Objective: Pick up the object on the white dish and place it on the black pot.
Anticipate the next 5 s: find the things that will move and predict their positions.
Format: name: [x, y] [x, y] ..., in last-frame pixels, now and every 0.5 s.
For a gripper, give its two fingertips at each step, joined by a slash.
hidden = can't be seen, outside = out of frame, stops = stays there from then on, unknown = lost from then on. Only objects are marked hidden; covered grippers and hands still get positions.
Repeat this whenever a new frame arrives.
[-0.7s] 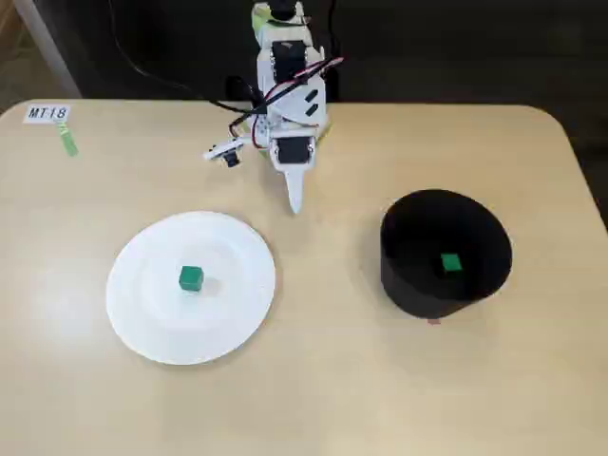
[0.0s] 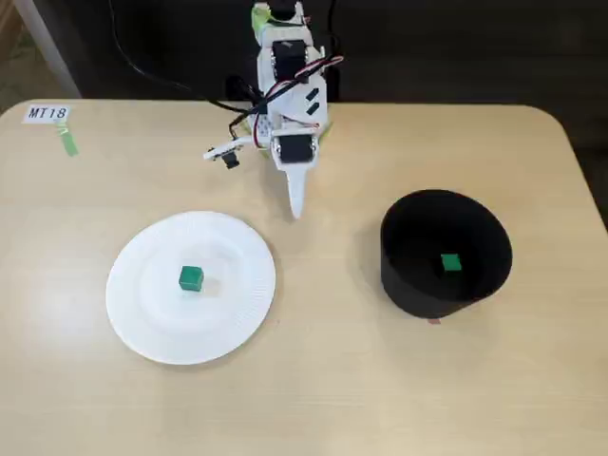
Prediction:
green cube: [191, 278] [191, 278] [191, 278] [191, 278] [191, 278] [191, 278] [191, 278] [191, 278] [191, 280] [182, 290] [297, 205]
gripper: [295, 212]/[295, 212] [269, 168]/[269, 168] [228, 193]/[228, 193] [204, 211]/[202, 217] [200, 229]/[189, 265] [198, 237]/[198, 237] [195, 251]/[181, 286] [197, 259]/[185, 293] [193, 269]/[188, 281] [180, 288]/[173, 298] [306, 214]/[308, 207]

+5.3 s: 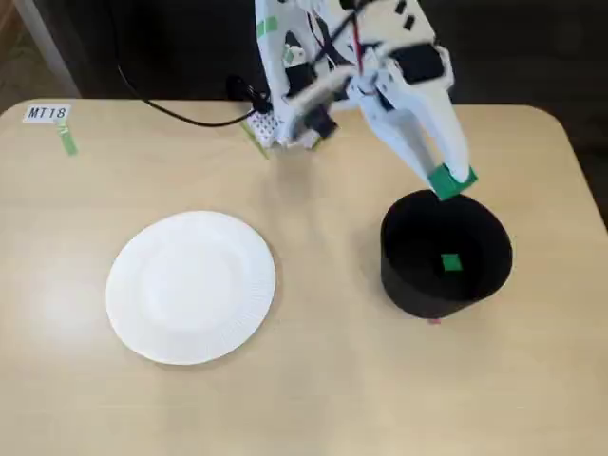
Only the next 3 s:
green cube: [452, 180] [466, 221] [465, 225] [405, 260] stops
green cube: [450, 265] [450, 265] [450, 265] [454, 289] stops
gripper: [452, 197]/[463, 190] [462, 228]/[475, 226] [456, 230]/[484, 226] [451, 232]/[455, 232] [315, 204]/[315, 204] [296, 199]/[296, 199] [292, 208]/[292, 208]

